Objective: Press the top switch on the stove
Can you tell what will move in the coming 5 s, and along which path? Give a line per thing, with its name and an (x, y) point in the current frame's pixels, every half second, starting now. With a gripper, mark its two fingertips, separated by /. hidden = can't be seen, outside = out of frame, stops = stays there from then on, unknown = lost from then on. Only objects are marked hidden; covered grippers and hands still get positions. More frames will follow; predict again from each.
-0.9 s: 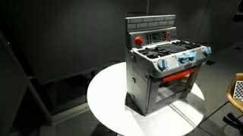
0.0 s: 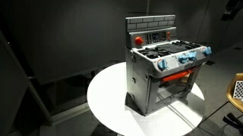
black two-finger robot gripper: (224, 20)/(232, 19) (205, 20)/(215, 19) (189, 22)/(201, 21) (180, 27)/(192, 26) (174, 30)/(187, 29) (171, 32)/(183, 31) (170, 33)/(182, 32) (170, 32)/(183, 31) (173, 31)/(186, 30) (177, 30)/(190, 29) (190, 28)/(202, 26)

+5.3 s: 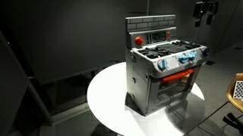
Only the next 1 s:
black two-finger robot gripper: (197, 26)/(208, 25) (212, 28)/(222, 26) (224, 29)/(234, 26)

